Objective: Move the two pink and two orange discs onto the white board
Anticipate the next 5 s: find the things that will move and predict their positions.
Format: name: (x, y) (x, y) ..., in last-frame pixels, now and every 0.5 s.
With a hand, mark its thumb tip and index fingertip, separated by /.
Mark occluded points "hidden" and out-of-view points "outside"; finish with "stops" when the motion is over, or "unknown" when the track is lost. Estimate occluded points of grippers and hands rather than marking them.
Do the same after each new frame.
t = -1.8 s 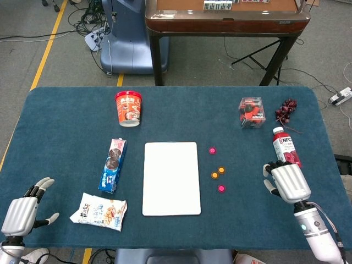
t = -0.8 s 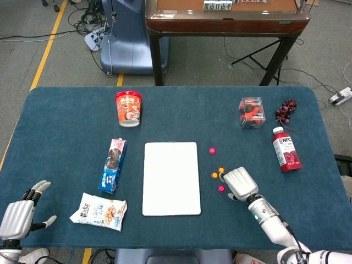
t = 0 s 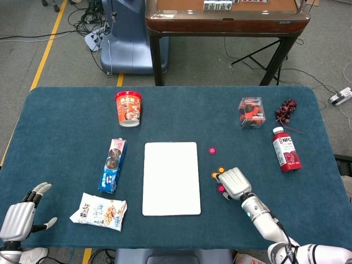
pink disc: (221, 189) (221, 189) (219, 188) (204, 190) (191, 191) stops
right robot hand: (224, 194)/(219, 182) (223, 193)/(219, 183) (220, 192)/(217, 183) (205, 194)/(201, 185) (196, 197)/(187, 183) (201, 182)/(193, 166) (211, 163)/(206, 149) (215, 158)/(211, 144) (214, 158)/(211, 145) (214, 157)/(212, 147) (213, 156)/(211, 148)

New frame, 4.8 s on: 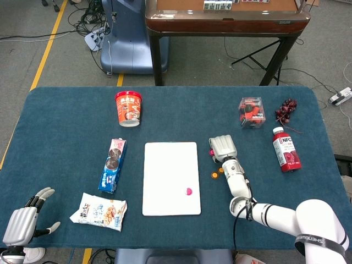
pink disc: (212, 152) (212, 152) (200, 160) (190, 169) (186, 172) stops
orange disc: (215, 175) (215, 175) (215, 175) hidden hidden hidden (215, 175) (215, 175) (215, 175) (213, 176) (207, 176)
right robot hand: (213, 156)/(211, 148) (213, 156)/(212, 148) (202, 164)/(199, 155) (192, 173)/(188, 164) (191, 177)/(183, 162) (204, 174)/(196, 159) (215, 177)/(207, 164) (218, 181)/(211, 169) (217, 181)/(212, 170) (215, 180)/(210, 171) (209, 180)/(204, 171)

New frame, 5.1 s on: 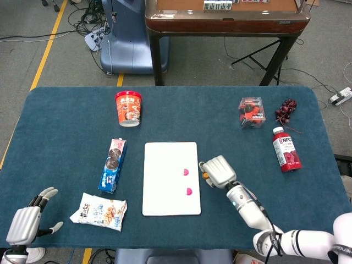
orange disc: (206, 175) (181, 182) (163, 191) (159, 193) stops
right robot hand: (207, 180)/(202, 170) (184, 186)/(177, 177) (167, 195)/(158, 186) (164, 198)/(152, 186) (168, 194)/(154, 179) (187, 181)/(176, 165) (211, 172)/(203, 158) (222, 175)/(215, 162) (223, 175)/(218, 164) stops

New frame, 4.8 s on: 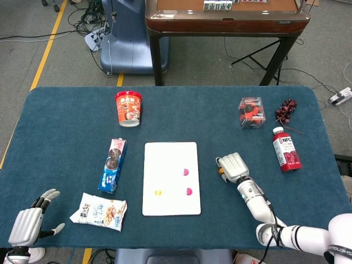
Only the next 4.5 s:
orange disc: (222, 170) (220, 169) (191, 170) (171, 170) (163, 170) (162, 173) stops
left robot hand: (65, 224)/(60, 193) (64, 223)/(59, 191) (63, 224)/(58, 192) (61, 225)/(56, 193) (61, 226)/(55, 194) (59, 227)/(54, 195) (61, 226)/(55, 194) (65, 219)/(60, 187) (67, 208)/(63, 176) (58, 196)/(55, 167)
right robot hand: (222, 175)/(219, 166) (221, 174)/(217, 164) (193, 174)/(188, 165) (173, 175)/(167, 165) (165, 175)/(159, 165) (164, 177)/(156, 165) (174, 171)/(164, 155) (211, 160)/(205, 144) (259, 163)/(258, 146) (288, 171)/(290, 154)

